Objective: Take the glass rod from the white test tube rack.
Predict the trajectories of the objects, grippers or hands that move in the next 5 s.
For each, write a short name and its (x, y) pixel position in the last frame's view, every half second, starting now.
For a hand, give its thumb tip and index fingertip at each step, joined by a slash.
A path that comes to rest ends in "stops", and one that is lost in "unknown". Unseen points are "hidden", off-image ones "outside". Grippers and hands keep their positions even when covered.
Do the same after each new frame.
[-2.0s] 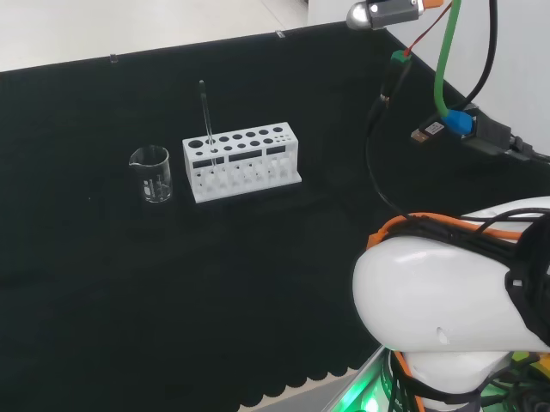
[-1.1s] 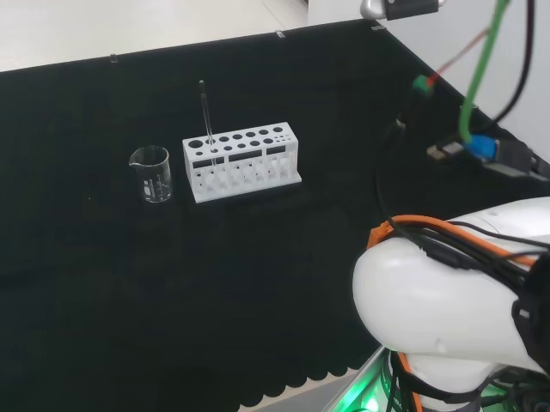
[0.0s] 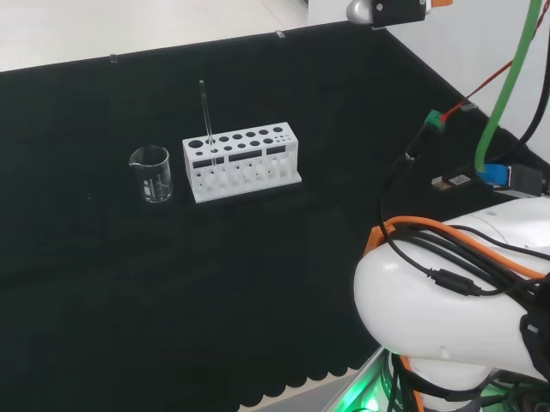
robot hand: outside outside (224, 2)/(241, 0) (215, 15)/(230, 0) (203, 26)/(219, 0) (192, 35)/(211, 0) (191, 47)/(205, 6) (195, 60)/(205, 19) (192, 70)/(198, 32) (192, 85)/(197, 51) (195, 96)/(199, 64)

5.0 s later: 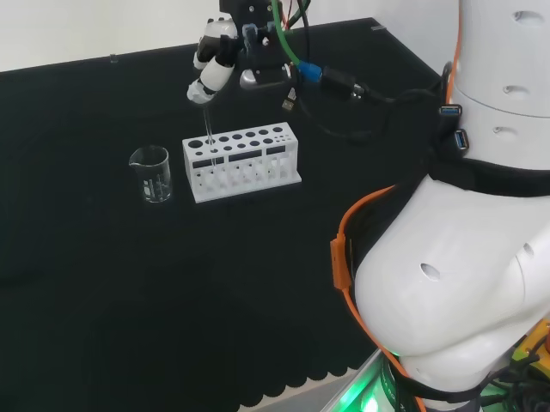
robot hand: (195, 96)/(199, 64) (196, 101)/(200, 71) (198, 103)/(205, 76) (198, 105)/(201, 81) (198, 107)/(197, 86) (201, 107)/(198, 87) (205, 106)/(201, 88) (205, 105)/(200, 89) (205, 103)/(200, 88) (205, 102)/(200, 88) (206, 95)/(198, 81)

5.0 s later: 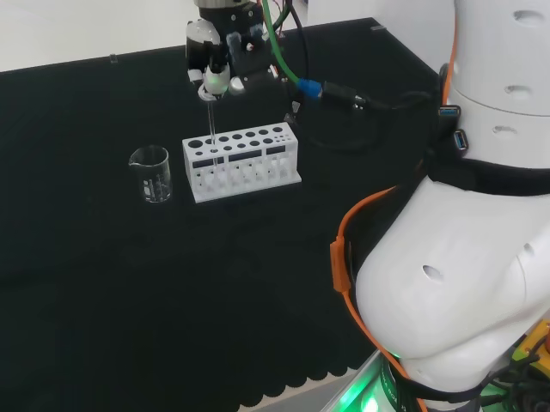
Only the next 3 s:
clear glass rod: (211, 120) (210, 108) (208, 94) (207, 83) (205, 72) (201, 69) (198, 69)
robot hand: (206, 95)/(198, 81) (205, 82)/(196, 68) (202, 69)/(193, 54) (201, 61)/(192, 44) (200, 51)/(190, 33) (196, 49)/(185, 30) (193, 48)/(182, 29)

